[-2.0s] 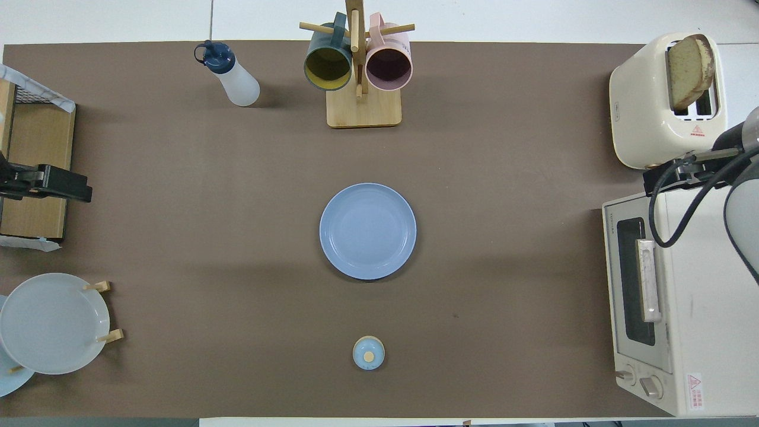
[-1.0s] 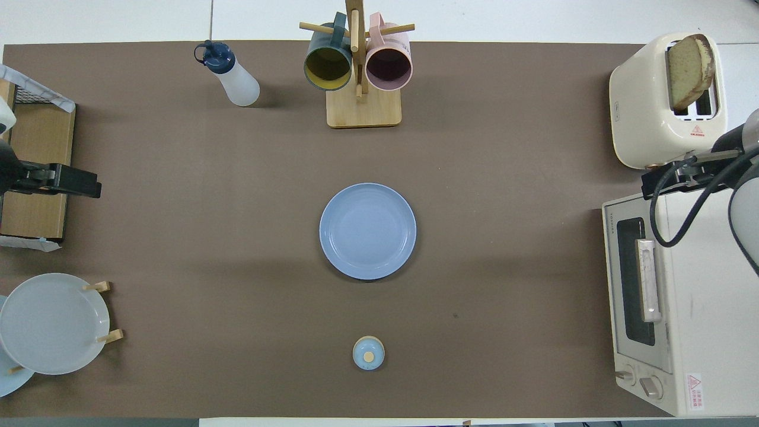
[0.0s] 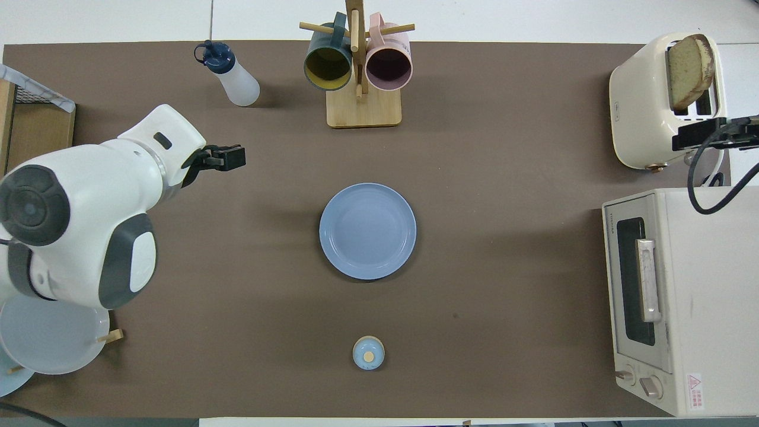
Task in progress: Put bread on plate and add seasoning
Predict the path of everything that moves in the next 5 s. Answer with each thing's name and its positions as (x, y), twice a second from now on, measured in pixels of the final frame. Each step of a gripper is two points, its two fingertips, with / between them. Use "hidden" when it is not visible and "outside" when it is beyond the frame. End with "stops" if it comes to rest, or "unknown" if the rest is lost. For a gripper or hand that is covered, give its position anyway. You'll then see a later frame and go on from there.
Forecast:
slice of bread: (690, 74) (690, 74) (690, 74) (690, 74) (688, 73) (677, 69) (528, 112) (396, 156) (337, 184) (339, 203) (338, 212)
squeeze bottle with blue cap: (232, 77) (232, 77) (232, 77) (232, 77) (232, 77) (232, 77) (232, 77) (232, 77) (235, 76) (233, 74) (220, 67)
robot's left gripper: (245, 143)/(196, 142) (266, 132)/(223, 132) (261, 107)/(219, 111) (255, 85)/(212, 89) (248, 75)/(205, 80) (254, 77)/(212, 80) (261, 81)/(219, 83) (261, 77)/(220, 79) (261, 76)/(222, 78) (251, 74)/(227, 75) (229, 60)/(208, 62)
robot's right gripper: (746, 131)/(682, 132) (755, 74)/(694, 80) (734, 64)/(683, 69) (710, 65)/(703, 65) (732, 57)/(727, 58) (713, 42)/(708, 45) (555, 92)/(551, 93) (410, 137)/(405, 137) (340, 172)/(337, 172) (349, 198)/(346, 198) (350, 208)/(346, 208)

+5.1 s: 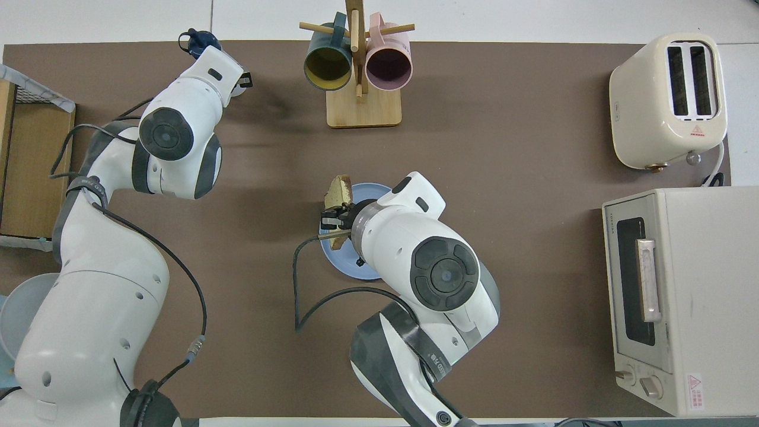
slice of bread: (338, 212) (347, 224) (356, 226) (371, 222) (378, 220) (381, 220) (381, 221) (381, 221) hidden hidden hidden
squeeze bottle with blue cap: (218, 66) (194, 56) (163, 77) (144, 124) (141, 172) (167, 209) (190, 227) (205, 234) (213, 238) stops
robot's left gripper: (228, 58)/(206, 60) (205, 59)/(181, 57) (179, 95)/(154, 82) (148, 159)/(129, 137) (142, 210)/(134, 183) (169, 231)/(166, 204) (188, 247)/(187, 219) (197, 253)/(196, 225) (206, 259)/(205, 232) stops
robot's right gripper: (350, 209)/(346, 209) (352, 215)/(349, 215) (370, 224)/(367, 224) (404, 210)/(401, 210) (418, 216)/(405, 215) (428, 213)/(382, 211) (439, 212)/(385, 199) (405, 226)/(350, 200) (319, 246)/(263, 229) (284, 244)/(244, 235) (273, 226)/(244, 218)

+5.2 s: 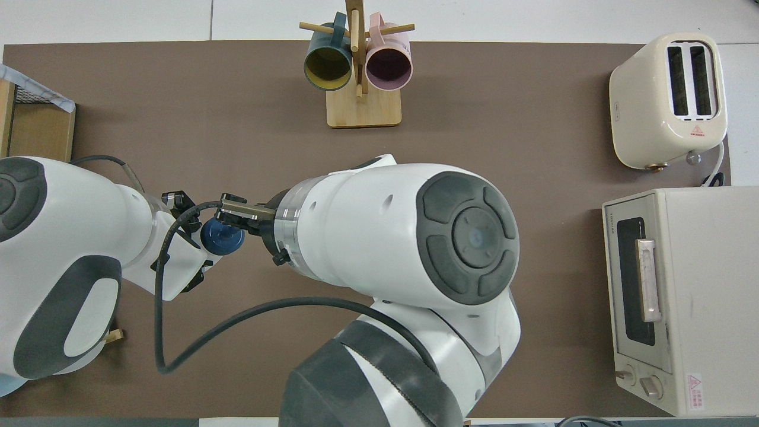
squeeze bottle with blue cap: (213, 240) (212, 240) (212, 239) (211, 238) (210, 238) (207, 233) (213, 233) (213, 231) (227, 232) (255, 232) (294, 218)
robot's left gripper: (206, 260)/(204, 233) (206, 259)/(204, 232) (206, 259)/(204, 231) (207, 258)/(204, 230) (206, 257)/(203, 230) (206, 255)/(203, 228) (210, 253)/(206, 226) (210, 256)/(207, 229) (209, 244)/(202, 217) (247, 247)/(242, 220) (281, 231)/(279, 206)
robot's right gripper: (270, 222)/(241, 214) (257, 230)/(228, 223) (253, 226)/(231, 221) (251, 220)/(229, 215) (241, 227)/(226, 224) (239, 222)/(231, 219) (244, 176)/(241, 174) (306, 179)/(273, 153) (488, 151)/(430, 140) (639, 168)/(575, 165) (679, 181)/(615, 182)

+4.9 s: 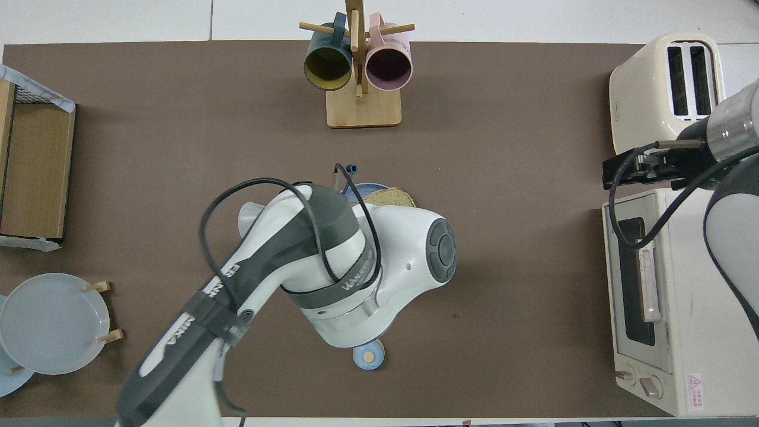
squeeze bottle with blue cap: (292, 221) (302, 209) (305, 217) (302, 211) (325, 196) (314, 183) (320, 188) (322, 191) (302, 180) (320, 198) hidden
robot's left gripper: (273, 233)/(272, 208) (281, 217)/(281, 192) (279, 224)/(282, 200) (276, 214)/(283, 190) (298, 194)/(309, 172) (291, 182)/(301, 160) (289, 181)/(299, 159) (307, 195)/(318, 173) (268, 170)/(276, 147) (285, 196)/(290, 172) (200, 159)/(177, 135)
robot's right gripper: (672, 182)/(608, 181) (685, 186)/(619, 189) (695, 186)/(630, 190) (698, 185)/(633, 191) (713, 187)/(648, 190) stops

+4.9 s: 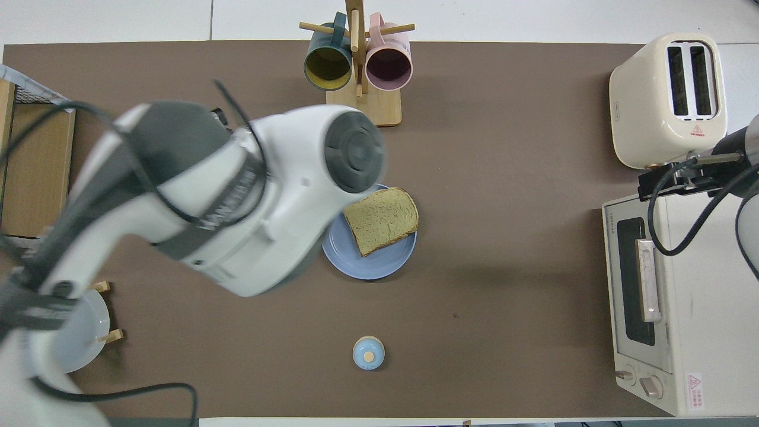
squeeze bottle with blue cap: hidden (184, 103) (192, 73) (209, 76) (226, 79) (230, 82) (232, 85) (232, 87) (225, 88) stops
robot's left gripper: (215, 169)/(196, 144) (197, 105)/(171, 91) (214, 81)/(189, 74) (230, 80)/(208, 75) (241, 83)/(220, 78) (244, 86)/(223, 81) (244, 90)/(227, 86) (252, 95)/(218, 86) (253, 96)/(212, 86) (233, 110)/(191, 101) (289, 156)/(246, 147)

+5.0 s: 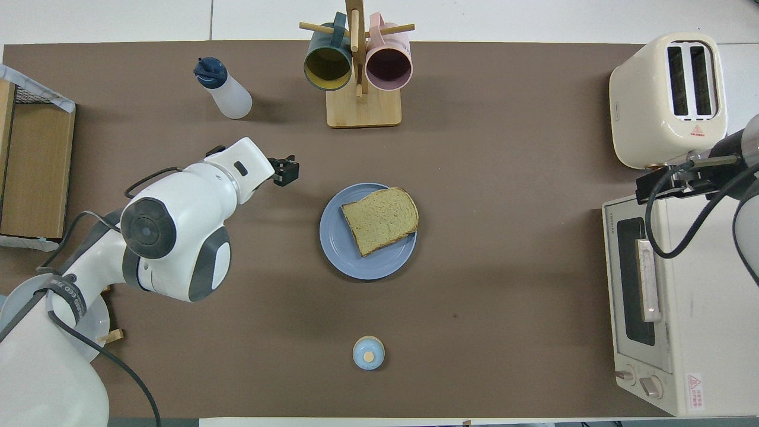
robot's left gripper: (286, 155)/(243, 145) (256, 144)/(200, 138) (107, 156)/(47, 143) (65, 173)/(3, 159) (48, 168)/outside (33, 219)/outside (74, 187)/(7, 187) (67, 173)/outside stops

